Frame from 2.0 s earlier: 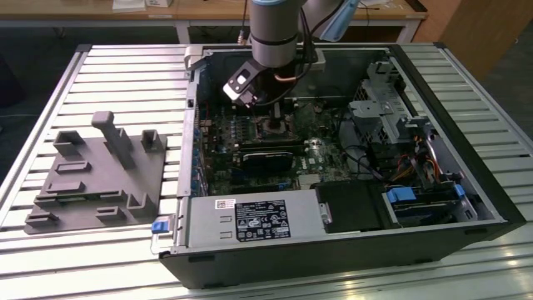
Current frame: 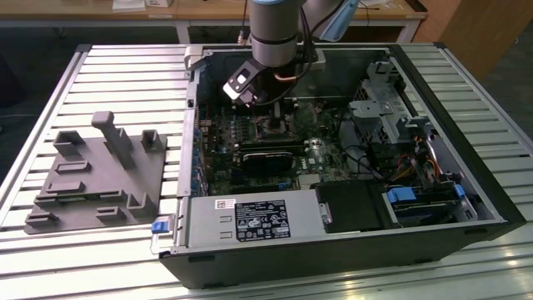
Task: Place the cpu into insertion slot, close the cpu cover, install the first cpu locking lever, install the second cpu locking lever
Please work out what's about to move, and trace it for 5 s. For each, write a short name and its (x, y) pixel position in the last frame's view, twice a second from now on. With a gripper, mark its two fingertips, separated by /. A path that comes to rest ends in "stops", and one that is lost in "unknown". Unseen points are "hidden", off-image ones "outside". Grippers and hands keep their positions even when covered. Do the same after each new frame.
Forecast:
gripper: (275, 129)/(275, 129) (275, 127)/(275, 126) (276, 123)/(276, 122) (276, 119)/(276, 119) (276, 118)/(276, 118) (276, 118)/(276, 118) (276, 118)/(276, 118) (276, 118)/(276, 118) (277, 115)/(277, 115) stops

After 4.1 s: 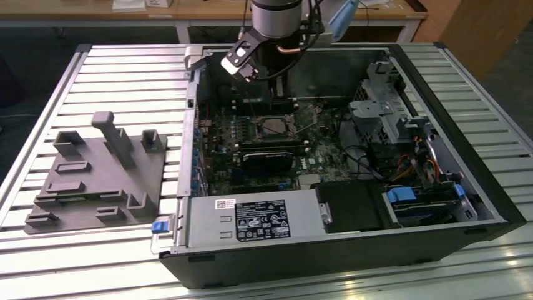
gripper: (277, 114)/(277, 114) (277, 111)/(277, 111) (278, 111)/(277, 111) (283, 111)/(283, 111) (291, 110)/(291, 110) (299, 110)/(299, 110) (308, 109)/(308, 109) (316, 109)/(316, 109) (321, 109)/(321, 109) (323, 111)/(323, 111) (324, 113)/(323, 113)

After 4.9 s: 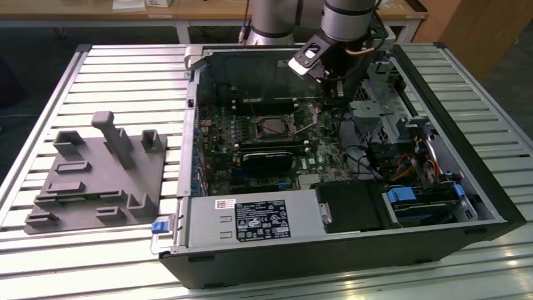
gripper: (324, 113)/(324, 113) (323, 115)/(323, 115) (322, 118)/(322, 117) (322, 119)/(321, 119) (322, 119)/(321, 119) (320, 120)/(320, 119) (316, 120)/(316, 120) (314, 120)/(314, 120) (314, 120)/(314, 120) (311, 120)/(311, 120) (308, 120)/(308, 120)

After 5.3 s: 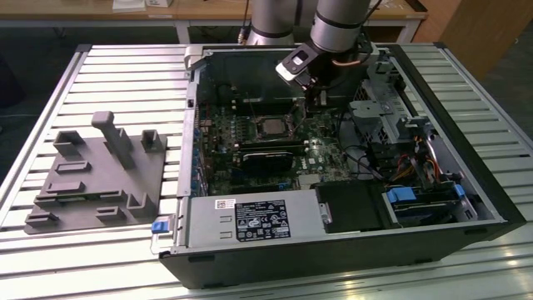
metal cpu socket cover: (297, 115) (290, 119) (283, 122) (276, 126) stops
gripper: (305, 120)/(305, 120) (299, 121)/(299, 121) (292, 121)/(292, 121) (289, 121)/(288, 121) (284, 122)/(284, 122) (277, 124)/(277, 123) stops

